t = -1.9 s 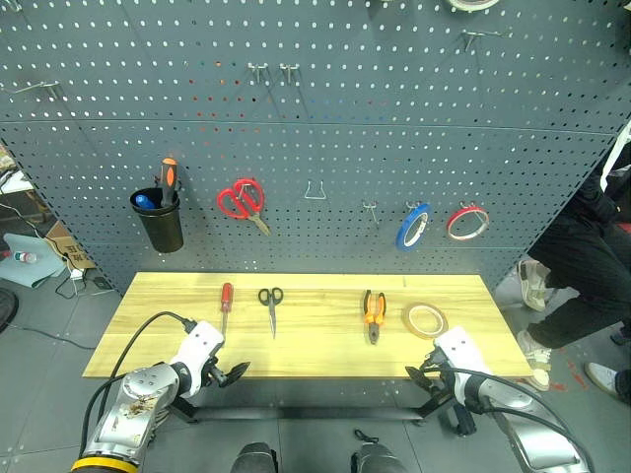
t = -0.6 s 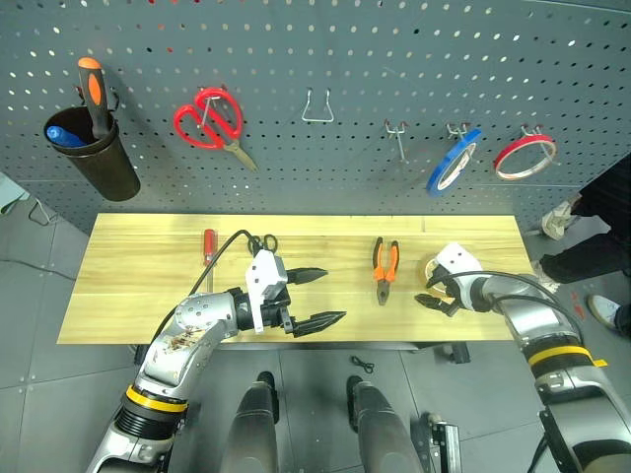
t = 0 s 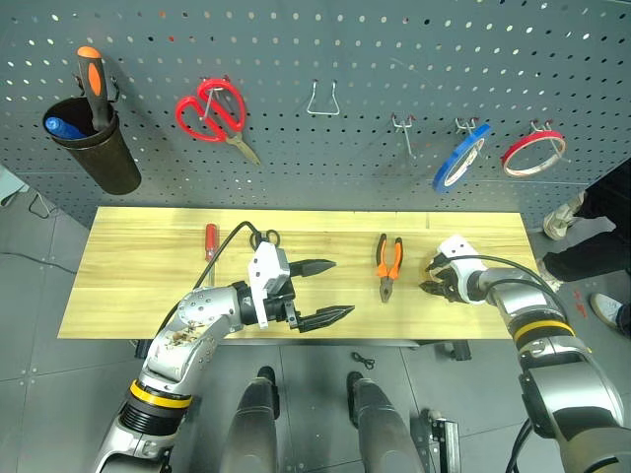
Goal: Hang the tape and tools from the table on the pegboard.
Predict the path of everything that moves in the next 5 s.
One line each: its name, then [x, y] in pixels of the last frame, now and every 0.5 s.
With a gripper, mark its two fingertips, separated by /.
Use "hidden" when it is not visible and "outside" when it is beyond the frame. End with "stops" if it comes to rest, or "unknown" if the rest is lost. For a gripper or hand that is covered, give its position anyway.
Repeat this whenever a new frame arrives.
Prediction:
yellow tape roll: [447, 273] [436, 277] [426, 190] [412, 173] [398, 172] [403, 174] [414, 176] [419, 178] [436, 180] [447, 186] [456, 190]
orange and black pliers: [388, 266] [389, 266] [389, 269] [390, 271] [386, 272] [390, 274] [392, 276] [391, 278] [346, 158] [351, 53] [374, 51]
small black-handled scissors: [265, 254] [266, 254] [271, 258] [274, 259] [271, 261] [274, 260] [276, 261] [278, 261] [288, 259] [296, 258] [302, 257]
red-handled screwdriver: [211, 254] [211, 254] [217, 257] [220, 258] [217, 260] [222, 260] [223, 259] [226, 258] [236, 255] [244, 253] [251, 252]
left gripper: [355, 307]/[336, 263] [359, 303]/[337, 266] [334, 244]/[313, 229] [320, 218]/[301, 211] [298, 286]/[277, 271] [287, 313]/[266, 294] [290, 306]/[268, 286] [291, 304]/[268, 284] [270, 258]/[248, 247] [259, 164]/[242, 160] [258, 147]/[242, 148]
right gripper: [419, 286]/[428, 268] [417, 293]/[424, 284] [397, 219]/[406, 210] [385, 202]/[396, 194] [379, 258]/[392, 246] [380, 274]/[391, 253] [380, 273]/[397, 266] [379, 278]/[397, 272] [345, 196]/[363, 185] [332, 75]/[359, 70] [351, 66]/[380, 65]

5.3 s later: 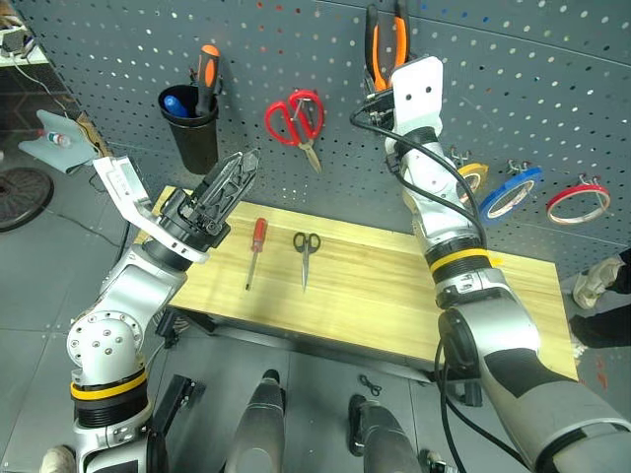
yellow tape roll: [461, 192] [453, 190] [455, 190] [454, 184] [457, 165] [457, 148] [447, 145] [445, 148] [445, 158] [446, 166] [444, 169]
orange and black pliers: [387, 64] [402, 101] [406, 101] [405, 94] [398, 66] [388, 44] [378, 42] [381, 47] [385, 59] [386, 69] [383, 73]
small black-handled scissors: [306, 256] [306, 256] [307, 256] [306, 253] [296, 241] [291, 231] [291, 236] [278, 245] [261, 208] [251, 149] [259, 141]
red-handled screwdriver: [255, 250] [256, 250] [257, 250] [255, 246] [244, 236] [233, 229] [227, 230] [229, 232] [234, 237] [239, 242] [239, 244]
left gripper: [259, 150]/[243, 153] [269, 171]/[251, 168] [285, 237]/[252, 231] [305, 252]/[262, 246] [305, 257]/[266, 252] [301, 258]/[273, 255] [284, 256]/[278, 255] [266, 264]/[259, 262] [243, 238]/[234, 233] [230, 193]/[219, 186] [239, 184]/[229, 177]
right gripper: [366, 79]/[394, 79] [369, 135]/[402, 129] [355, 202]/[385, 175] [370, 279]/[381, 242] [371, 265]/[386, 225] [373, 252]/[391, 211] [372, 259]/[393, 221] [367, 274]/[388, 235] [358, 254]/[382, 211] [348, 215]/[375, 169] [340, 182]/[371, 137]

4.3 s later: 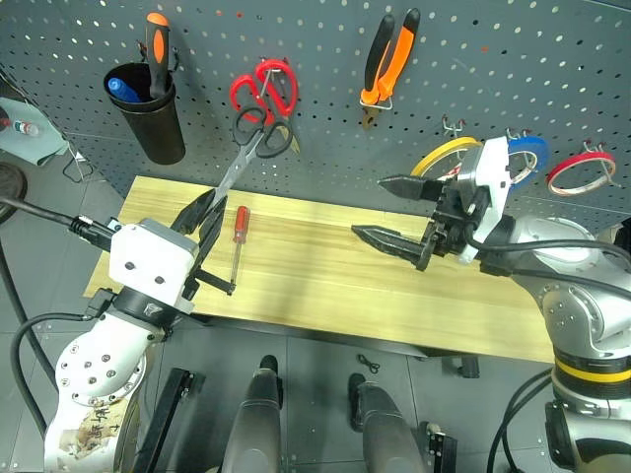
yellow tape roll: [447, 165] [445, 168] [443, 171] [441, 172] [437, 172] [434, 167] [434, 158] [447, 145] [447, 148] [447, 162] [449, 175]
orange and black pliers: [387, 67] [385, 72] [382, 76] [381, 78] [377, 77] [375, 73] [375, 61] [376, 44] [378, 49] [383, 66] [390, 81]
small black-handled scissors: [248, 152] [256, 144] [263, 136] [263, 134] [264, 131] [270, 113] [263, 102] [258, 88] [262, 91] [274, 103] [290, 115]
red-handled screwdriver: [239, 241] [239, 243] [239, 246] [239, 246] [237, 246] [235, 244] [232, 239] [230, 229] [213, 191] [169, 98] hidden
left gripper: [226, 196]/[215, 189] [235, 187]/[225, 181] [245, 179]/[235, 172] [246, 177]/[237, 172] [249, 205]/[213, 189] [242, 238]/[193, 225] [239, 239]/[191, 235] [244, 229]/[213, 225] [220, 185]/[207, 183] [177, 96]/[162, 93] [124, 0]/[108, 0]
right gripper: [351, 228]/[377, 182] [343, 195]/[373, 150] [335, 163]/[368, 118] [333, 149]/[369, 103] [334, 172]/[366, 126] [324, 215]/[349, 169] [299, 236]/[319, 194] [317, 233]/[340, 193] [320, 194]/[345, 157] [320, 99]/[351, 70] [318, 23]/[354, 0]

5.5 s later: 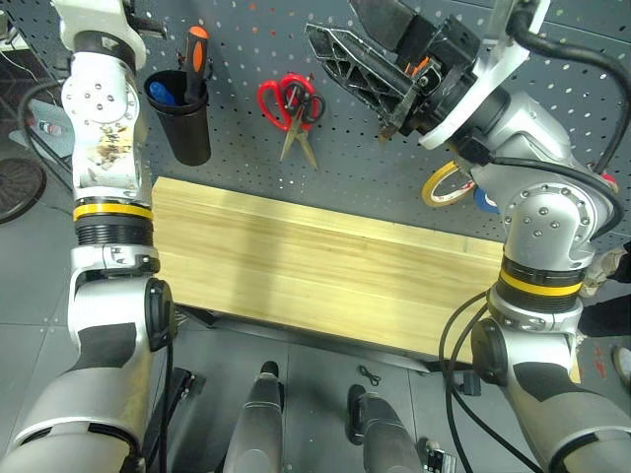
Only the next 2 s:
yellow tape roll: [455, 180] [456, 180] [451, 179] [446, 181] [442, 182]
orange and black pliers: [399, 87] [400, 87] [397, 86] [392, 92] [387, 99]
small black-handled scissors: [299, 119] [301, 119] [297, 118] [293, 124] [290, 129]
left gripper: [131, 0]/[118, 0] [149, 5]/[136, 5] [166, 0]/[146, 0] [216, 90]/[185, 74] [266, 180]/[224, 148]
right gripper: [307, 26]/[347, 0] [305, 36]/[347, 10] [303, 34]/[349, 4] [330, 133]/[370, 100] [357, 231]/[391, 195]

